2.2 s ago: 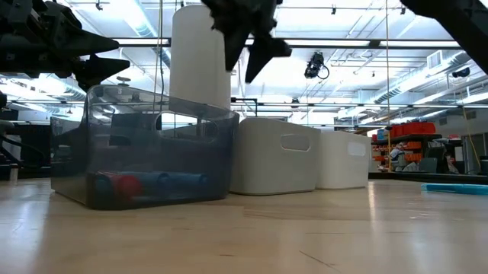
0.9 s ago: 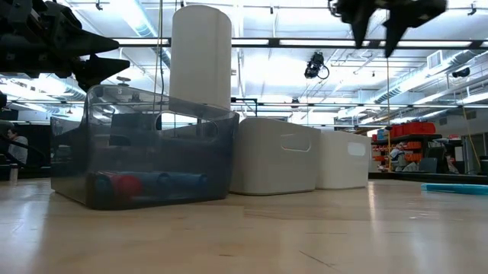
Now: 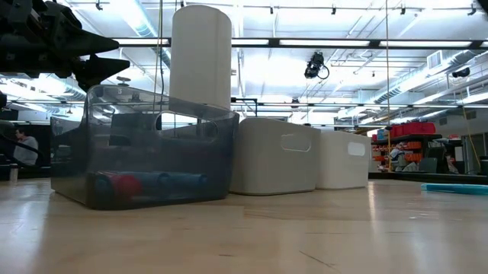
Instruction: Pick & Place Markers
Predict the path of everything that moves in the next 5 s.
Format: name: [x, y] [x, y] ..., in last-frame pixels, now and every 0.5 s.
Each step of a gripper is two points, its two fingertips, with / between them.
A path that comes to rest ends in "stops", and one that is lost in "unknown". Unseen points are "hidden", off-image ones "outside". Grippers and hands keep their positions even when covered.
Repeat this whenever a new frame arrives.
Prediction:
robot's right gripper: outside outside outside outside outside outside outside outside outside outside [404, 16]/[404, 16]

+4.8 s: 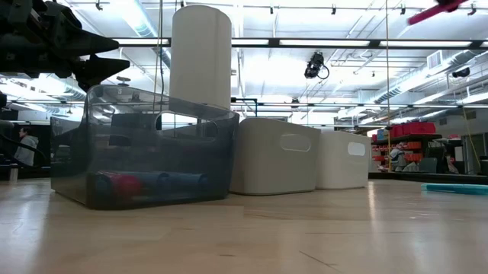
pink marker: [451, 2] [371, 14] [317, 47] [276, 81] [261, 116] [260, 142] hidden hidden hidden hidden hidden
robot's right gripper: [454, 4]/[454, 4] [346, 27]/[346, 27] [277, 55]/[277, 55] [262, 79]/[263, 79] [240, 114]/[240, 114] [248, 155]/[248, 155] [241, 166]/[245, 167] [231, 153]/[245, 156] [233, 90]/[247, 101] [268, 53]/[281, 68] [299, 26]/[313, 45]

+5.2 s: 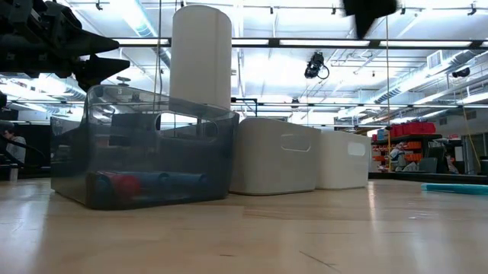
robot's right gripper: [349, 17]/[360, 38] outside outside outside outside outside outside outside outside outside outside

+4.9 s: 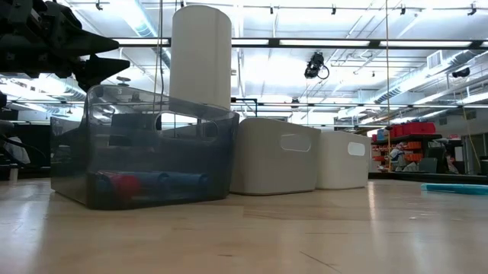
pink marker: hidden hidden [371, 78] [345, 89] [319, 100] hidden hidden hidden hidden hidden hidden
robot's right gripper: outside outside [409, 66]/[410, 67] [322, 88]/[322, 88] [312, 104]/[312, 105] [303, 128]/[303, 128] [304, 154]/[304, 154] [306, 167]/[307, 167] [304, 166]/[312, 167] [304, 146]/[313, 148] [318, 112]/[326, 115]

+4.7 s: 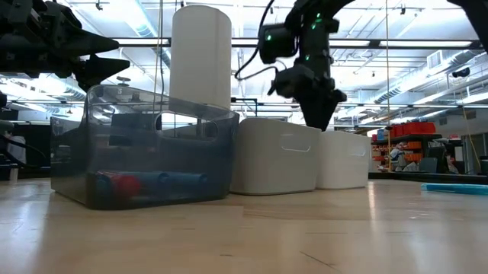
light blue marker: [461, 189] [461, 189] [461, 189] [461, 189] [461, 189] [461, 189] [461, 189] [461, 189] [461, 177] [462, 131] [458, 82]
robot's right gripper: [313, 132]/[321, 134] [337, 109]/[345, 112] [394, 102]/[402, 106] [424, 96]/[432, 100] [433, 112]/[440, 115] [435, 153]/[443, 154] [445, 184]/[454, 183] [449, 194]/[456, 193] [462, 190]/[463, 190] [458, 137]/[458, 137] [449, 75]/[449, 76]

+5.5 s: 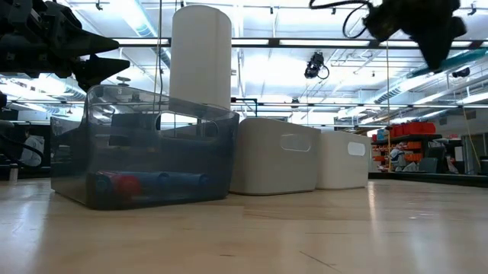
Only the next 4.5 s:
light blue marker: [447, 64] [385, 65] [329, 68] [307, 69] [311, 109] hidden hidden hidden hidden hidden
robot's right gripper: [436, 69]/[437, 70] [378, 70]/[379, 71] [325, 72]/[326, 72] [301, 72]/[302, 73] [307, 110]/[308, 111] [310, 144]/[311, 144] [304, 171]/[305, 171] [304, 174]/[309, 174] [301, 157]/[312, 159] [289, 108]/[301, 114]

